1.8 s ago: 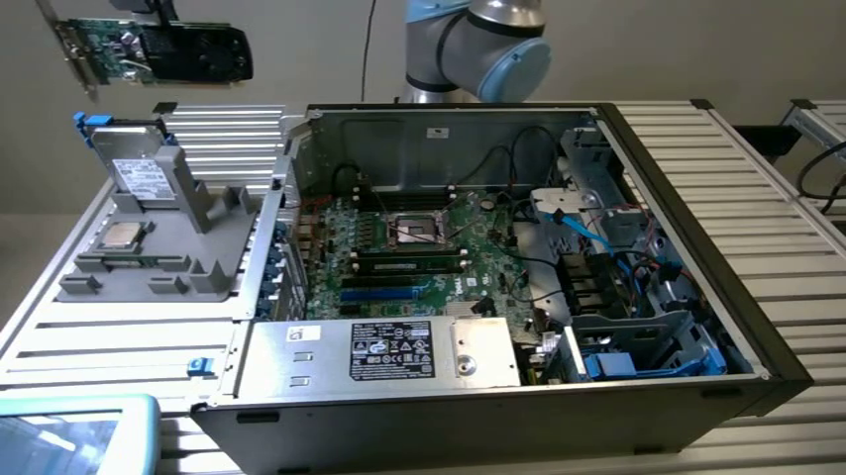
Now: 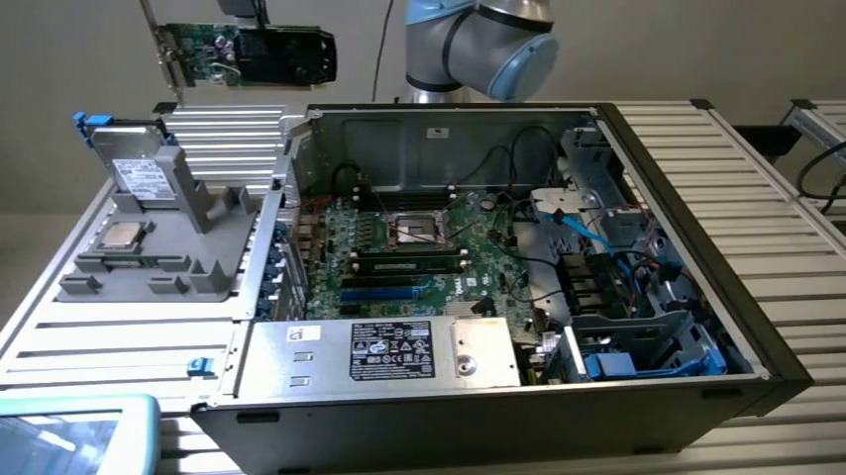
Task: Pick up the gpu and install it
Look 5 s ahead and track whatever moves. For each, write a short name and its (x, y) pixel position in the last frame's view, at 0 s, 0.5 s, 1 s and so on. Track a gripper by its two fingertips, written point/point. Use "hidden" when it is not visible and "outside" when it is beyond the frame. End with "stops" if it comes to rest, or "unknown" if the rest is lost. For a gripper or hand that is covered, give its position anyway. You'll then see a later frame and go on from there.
green and black graphics card: (249, 55) (273, 57) (298, 59) (323, 62) (346, 64) (369, 66) (393, 69) (394, 69) (396, 70) (397, 71) (397, 78)
gripper: (261, 42)/(258, 50) (286, 44)/(284, 52) (310, 45)/(309, 54) (334, 47)/(333, 56) (357, 50)/(358, 58) (380, 53)/(381, 61) (401, 57)/(403, 65) stops

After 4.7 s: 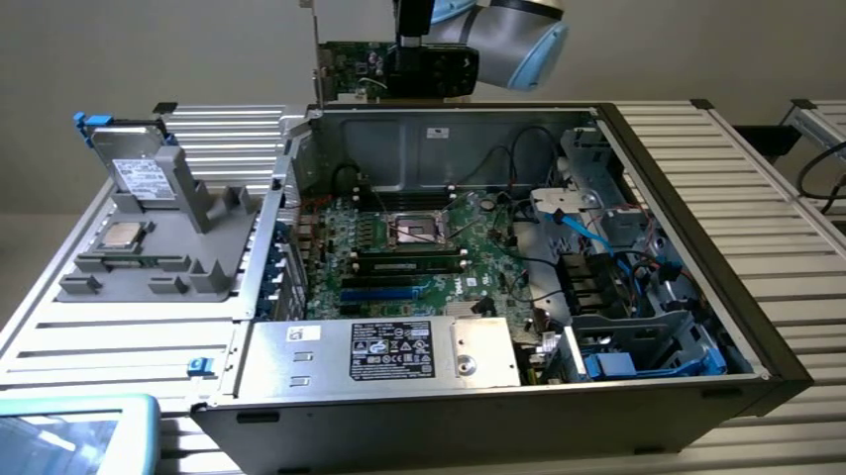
green and black graphics card: (398, 71) (397, 83) (396, 94) (396, 105) (396, 117) (397, 131) (398, 144) (399, 157) (400, 172) (400, 187) (398, 201)
gripper: (406, 58)/(407, 66) (405, 67)/(406, 75) (405, 80)/(406, 89) (405, 94)/(406, 103) (405, 107)/(406, 117) (405, 119)/(406, 129) (407, 133)/(407, 143) (408, 146)/(408, 157) (408, 161)/(409, 172) (408, 174)/(409, 186) (407, 187)/(407, 199)

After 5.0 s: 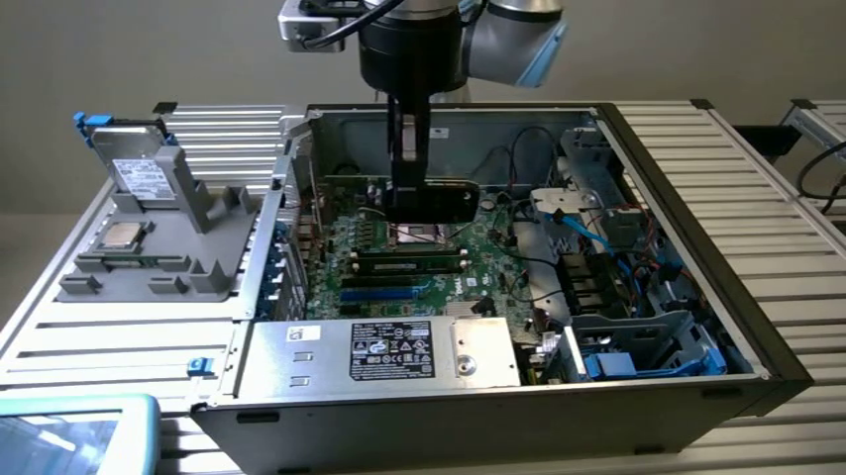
green and black graphics card: (398, 201) (393, 210) (388, 219) (384, 229) (379, 238) (378, 243) (378, 246) (378, 246) (378, 248) stops
gripper: (407, 187)/(407, 199) (400, 198)/(400, 210) (394, 209)/(394, 221) (390, 219)/(390, 232) (388, 226)/(388, 238) (388, 231)/(388, 244) (388, 233)/(388, 246) (388, 235)/(388, 247) (388, 233)/(387, 245) (387, 235)/(387, 246) (387, 240)/(387, 251)

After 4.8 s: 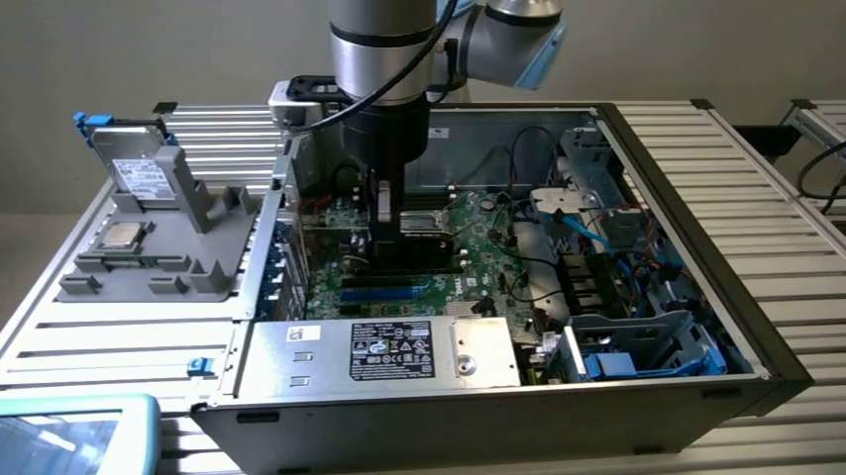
green and black graphics card: (378, 252) (378, 255) (378, 256) (378, 257) (375, 262) (373, 267) (371, 270) stops
gripper: (387, 238)/(387, 249) (387, 243)/(387, 254) (387, 245)/(387, 256) (387, 245)/(387, 256) (387, 248)/(387, 259) (381, 258)/(381, 269) stops

